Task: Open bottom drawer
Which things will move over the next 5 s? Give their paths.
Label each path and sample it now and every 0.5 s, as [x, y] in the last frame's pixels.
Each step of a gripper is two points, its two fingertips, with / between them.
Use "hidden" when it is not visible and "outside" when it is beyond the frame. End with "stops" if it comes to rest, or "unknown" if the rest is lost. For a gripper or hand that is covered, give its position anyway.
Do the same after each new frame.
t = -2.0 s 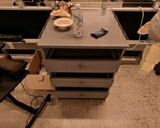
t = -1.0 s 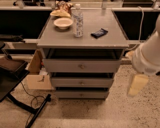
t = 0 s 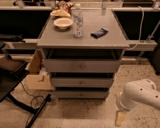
robot gripper: [116, 96]/[118, 125] [111, 96]/[114, 125] [106, 96]/[110, 124] [102, 96]/[105, 121] [99, 96]/[102, 119] [98, 96]/[101, 119] [96, 97]/[100, 118] [94, 96]/[97, 116] [93, 93]/[95, 112] [93, 91]/[94, 109] [92, 88]/[92, 105]

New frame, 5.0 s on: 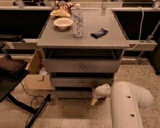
gray bottom drawer: [82, 93] [82, 93] [82, 93] [82, 93] [82, 95] [82, 97] stops
robot gripper: [92, 88]/[92, 105] [92, 88]/[91, 105] [91, 89]/[90, 104] [93, 95]/[92, 100] [94, 97]/[94, 100] [95, 99]/[95, 102] [95, 99]/[95, 102] [95, 99]/[96, 102] [96, 99]/[97, 102] [98, 99]/[98, 103] [98, 99]/[98, 103]

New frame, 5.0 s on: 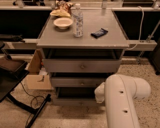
gray bottom drawer: [82, 97] [82, 97] [82, 97] [82, 97] [82, 97] [82, 99] [82, 100] stops
robot gripper: [98, 99]/[98, 103] [98, 95]/[98, 105] [98, 91]/[98, 109] [97, 94]/[97, 112] [96, 96]/[96, 112] [97, 102]/[97, 109] [98, 106]/[98, 109] stops

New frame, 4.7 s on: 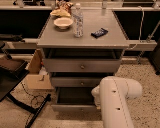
robot gripper: [98, 106]/[98, 109] [98, 106]/[98, 109] [98, 103]/[98, 114] [96, 100]/[97, 119] [92, 101]/[94, 120] [90, 100]/[92, 119] [90, 99]/[91, 118] [91, 101]/[92, 119] [92, 107]/[92, 119] [92, 110]/[92, 116] [92, 110]/[92, 114]

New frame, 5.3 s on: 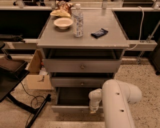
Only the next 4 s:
robot gripper: [92, 110]/[92, 113] [92, 109]/[92, 112] [92, 108]/[92, 112] [92, 107]/[92, 111] [92, 107]/[92, 111] [92, 107]/[92, 111] [92, 107]/[92, 111] [92, 100]/[93, 115] [90, 97]/[95, 115]

